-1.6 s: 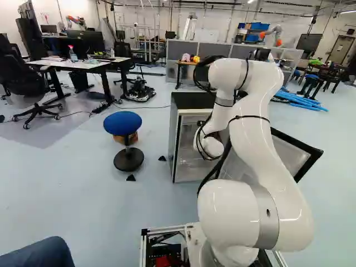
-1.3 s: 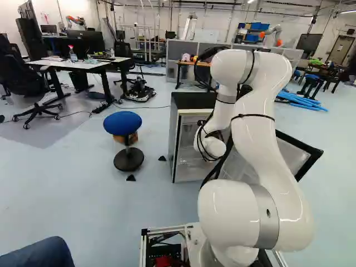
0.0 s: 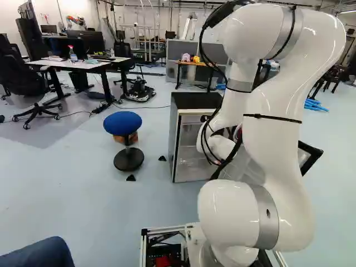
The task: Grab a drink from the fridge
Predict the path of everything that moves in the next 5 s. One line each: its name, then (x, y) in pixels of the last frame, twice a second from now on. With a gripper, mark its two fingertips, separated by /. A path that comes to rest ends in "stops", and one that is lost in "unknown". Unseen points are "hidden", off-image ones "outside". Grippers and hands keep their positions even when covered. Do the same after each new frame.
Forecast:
robot's right gripper: (202, 134)/(209, 135) (203, 131)/(210, 131) (204, 128)/(211, 128) (205, 123)/(212, 124) (206, 118)/(213, 119) (207, 113)/(214, 114) (207, 109)/(214, 110) (206, 105)/(214, 106) (205, 102)/(213, 102) (204, 100)/(211, 100) (201, 99)/(208, 99)

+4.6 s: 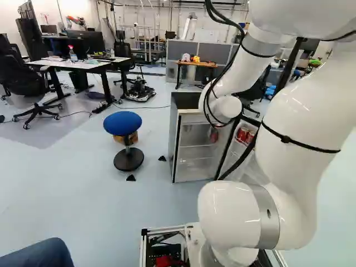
robot's right gripper: (203, 101)/(210, 101) (201, 98)/(208, 99) (199, 96)/(206, 96) (198, 96)/(204, 97) (197, 97)/(205, 97) (193, 97)/(211, 98) (194, 100)/(214, 101) (201, 101)/(222, 102) (210, 105)/(232, 107) (218, 109)/(241, 112) (227, 113)/(250, 117)

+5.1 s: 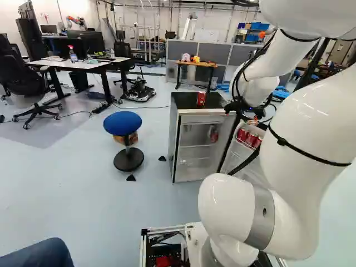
robot's right gripper: (228, 114)/(252, 118) (236, 117)/(261, 124) (243, 119)/(270, 127) (250, 122)/(278, 132) (257, 121)/(285, 131) (262, 120)/(290, 131) (267, 120)/(294, 131) (270, 119)/(297, 130) (271, 120)/(296, 131) (268, 125)/(292, 135) (266, 126)/(290, 138)

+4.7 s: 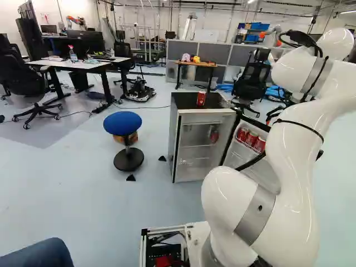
mini fridge door: (263, 163) (262, 164) (259, 166) (254, 167) (248, 169) (244, 170) (238, 170) (230, 169) (224, 167) (218, 165) (214, 163)
robot's right gripper: (267, 126)/(291, 137) (265, 127)/(289, 139) (263, 129)/(288, 141) (262, 130)/(287, 142) (261, 134)/(287, 147) (259, 138)/(286, 152) (254, 140)/(282, 155) (249, 142)/(276, 156) (241, 142)/(269, 156) (233, 143)/(261, 156) (225, 143)/(252, 155)

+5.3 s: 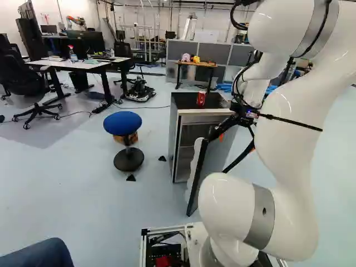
mini fridge door: (212, 162) (210, 160) (208, 159) (207, 157) (206, 156) (205, 154) (205, 153) stops
robot's right gripper: (221, 142)/(247, 153) (214, 140)/(239, 149) (210, 138)/(234, 146) (208, 137)/(231, 144) (206, 135)/(229, 141) (204, 133)/(226, 138) (204, 129)/(225, 134) (204, 129)/(225, 134) (204, 128)/(226, 134) (203, 127)/(225, 132) (201, 127)/(223, 132)

